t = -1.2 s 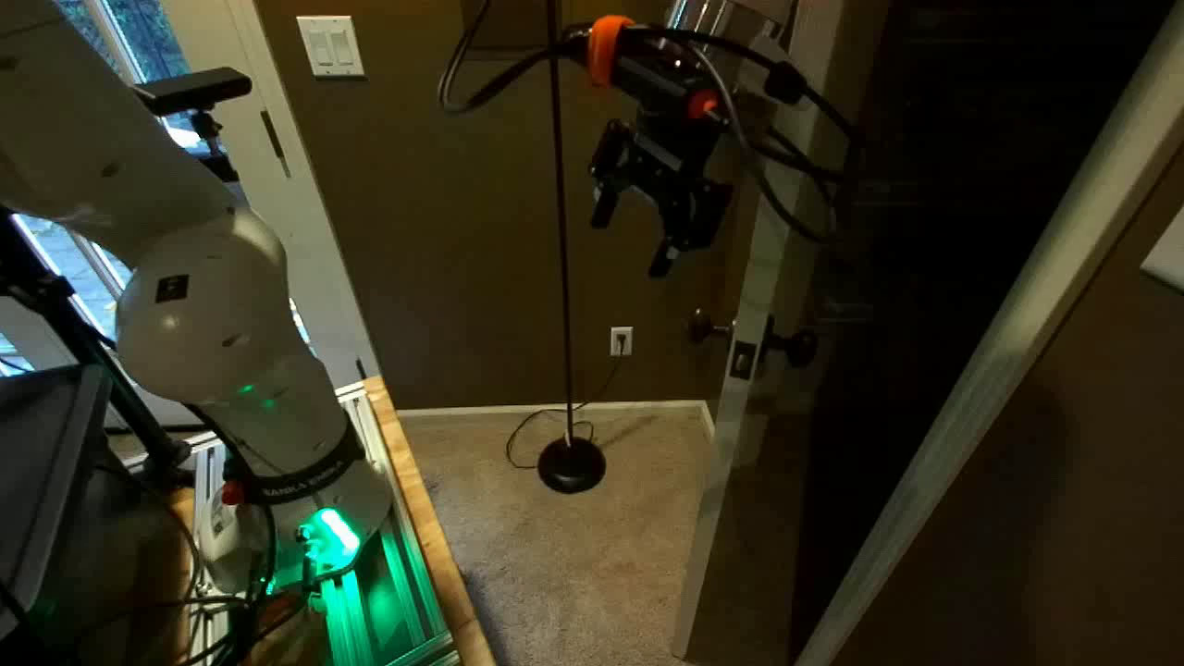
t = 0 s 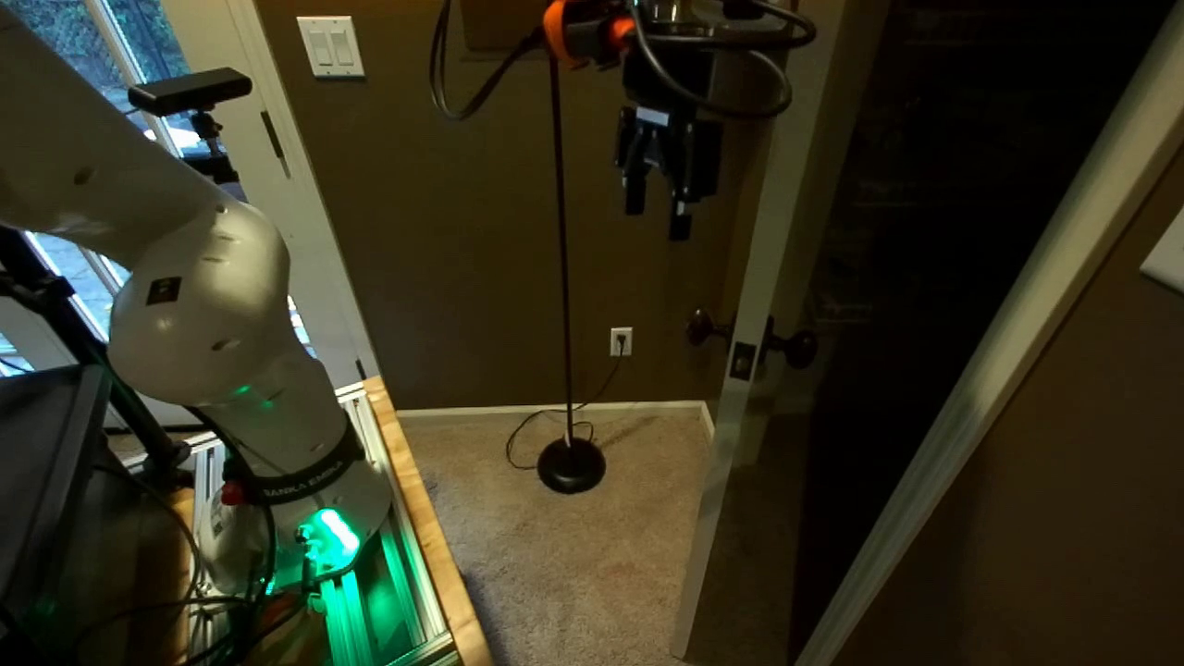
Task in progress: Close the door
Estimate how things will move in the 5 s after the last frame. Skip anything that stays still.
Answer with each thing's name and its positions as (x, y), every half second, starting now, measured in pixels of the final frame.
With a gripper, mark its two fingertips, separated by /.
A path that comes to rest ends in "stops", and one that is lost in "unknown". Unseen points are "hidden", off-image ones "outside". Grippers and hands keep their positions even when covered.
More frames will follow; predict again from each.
white door with dark knob: (770, 296) (770, 296) (770, 296) (770, 296) (770, 296) (774, 296) (781, 296) (824, 294) (843, 293) (860, 291) (878, 290)
gripper: (679, 239)/(638, 216) (657, 238)/(640, 227) (651, 230)/(652, 224) (683, 207)/(679, 194) (707, 209)/(705, 199) (748, 210)/(748, 210) (782, 211)/(782, 210) (840, 216)/(839, 216) (846, 219)/(846, 219) (875, 224)/(874, 224) (911, 231)/(911, 231)

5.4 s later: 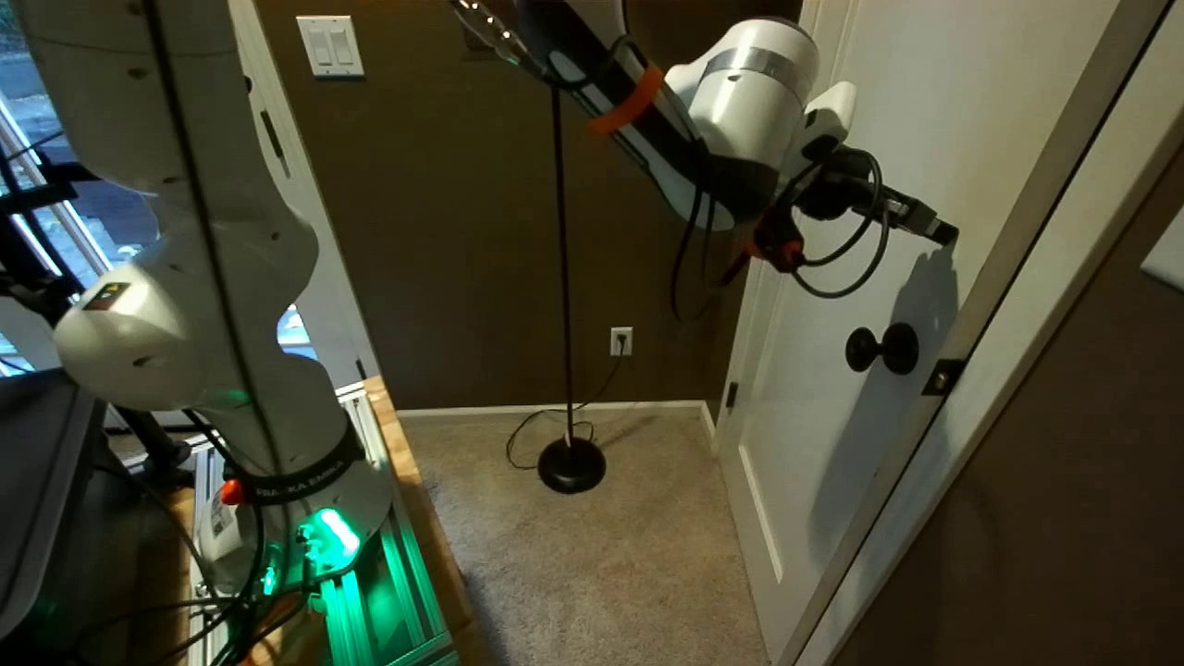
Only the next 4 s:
gripper: (946, 237)/(946, 237) (965, 238)/(964, 237) (976, 238)/(975, 238) (956, 266)/(956, 266) (836, 314)/(835, 313) (771, 310)/(771, 310) (750, 243)/(741, 239) (731, 210)/(702, 193) (727, 202)/(693, 179)

